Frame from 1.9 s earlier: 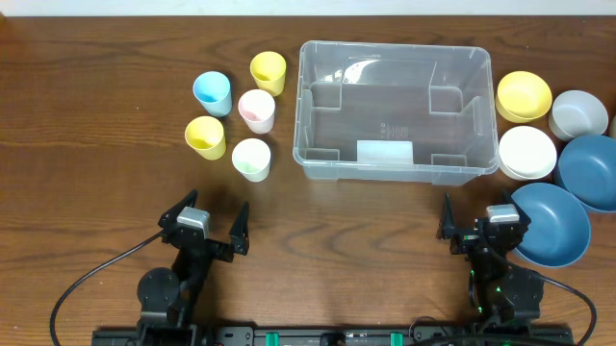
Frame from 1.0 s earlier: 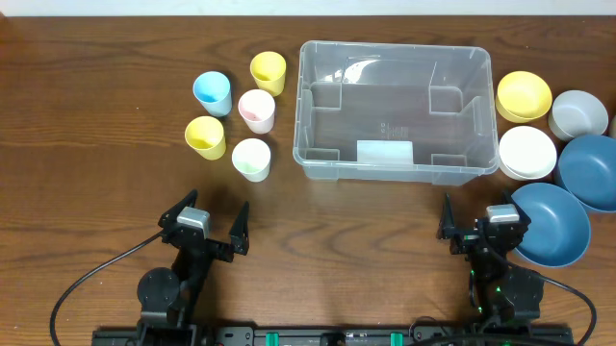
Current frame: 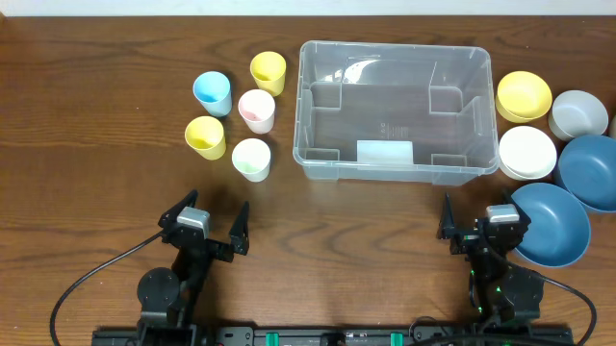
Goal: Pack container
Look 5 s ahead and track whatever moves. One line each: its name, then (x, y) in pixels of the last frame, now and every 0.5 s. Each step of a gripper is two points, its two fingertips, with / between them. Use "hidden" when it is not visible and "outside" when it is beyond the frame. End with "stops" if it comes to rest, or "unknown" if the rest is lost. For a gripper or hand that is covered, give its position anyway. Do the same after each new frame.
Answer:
robot's right gripper: (446, 195)/(500, 190) (446, 195)/(500, 190) (446, 195)/(500, 190) (446, 195)/(500, 190) (446, 195)/(500, 190) (446, 195)/(500, 190) (445, 194)/(497, 191) (452, 186)/(507, 179) (513, 196)/(580, 211) (567, 205)/outside (553, 183)/(601, 224)

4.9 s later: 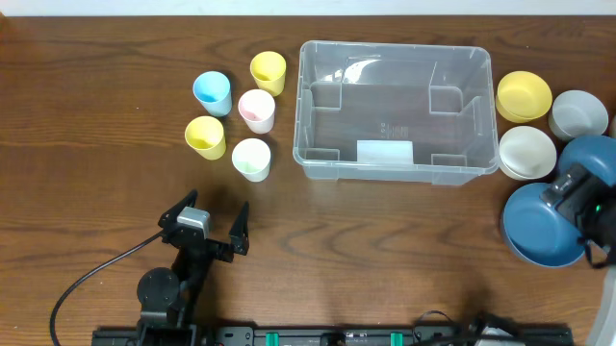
large blue bowl: (546, 225) (546, 225) (546, 225) (546, 225) (546, 225) (546, 226) (549, 232) (591, 205) (587, 114) (461, 59) (377, 73)
robot's right gripper: (559, 185)/(609, 226) (604, 220)/outside (583, 240)/(592, 292) (581, 236)/(588, 285) (562, 240)/(568, 287) (560, 259)/(562, 277) (555, 274)/(555, 274) (587, 256)/(587, 256) outside (454, 68)/(454, 68) (407, 91)/(407, 91)

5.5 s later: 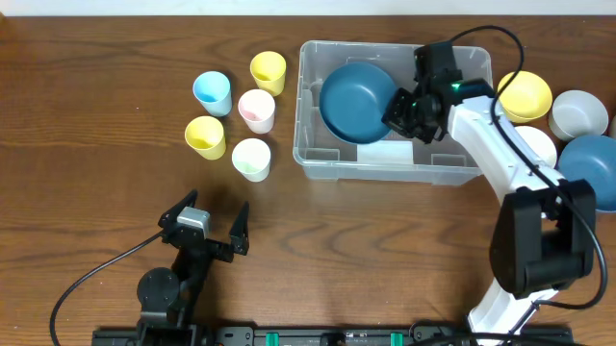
large blue bowl: (359, 103) (356, 107) (352, 110) stops
robot's right gripper: (391, 124)/(391, 124) (382, 132)/(386, 134) (365, 123)/(391, 137) (363, 122)/(383, 132) (388, 82)/(428, 102) (595, 138)/outside (606, 177)/outside (585, 188)/(600, 232) (594, 222)/(597, 234) (605, 241)/(605, 241) outside

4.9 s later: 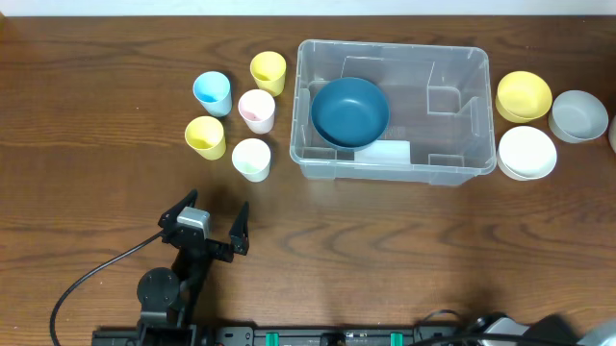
large blue bowl: hidden (431, 26) (372, 62) (353, 84) (351, 102) (351, 111) stops
robot's right gripper: outside (458, 47)/(458, 47) (398, 88)/(398, 88) (385, 108)/(385, 108) (373, 105)/(397, 117) (375, 66)/(416, 86) outside outside outside outside outside

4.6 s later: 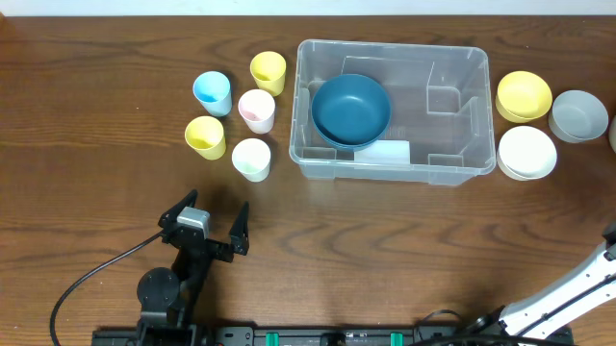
large cream bowl: (614, 134) (612, 142) (614, 156) (505, 103) (396, 51) (364, 63) (350, 91) (350, 102) (350, 108) stops
robot's right gripper: outside outside outside outside (422, 52)/(422, 52) (389, 95)/(389, 95) (386, 104)/(388, 104) (370, 99)/(397, 108) (388, 51)/(434, 68) (551, 92)/(591, 131) (527, 133)/(562, 167)

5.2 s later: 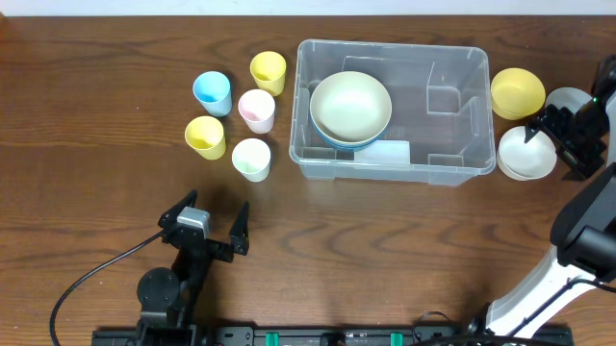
small white bowl: (526, 153) (526, 153) (530, 154) (551, 126) (536, 38) (446, 62) (432, 74) (419, 86) (419, 101) stops
robot's right gripper: (528, 143)/(562, 177) (525, 166)/(555, 199) (538, 186)/(543, 192) (592, 150)/(592, 150) (548, 49)/(548, 49) (466, 82)/(466, 82) (449, 94)/(449, 94) (442, 101)/(442, 101) (426, 98)/(452, 111) (416, 55)/(446, 74) (585, 51)/outside

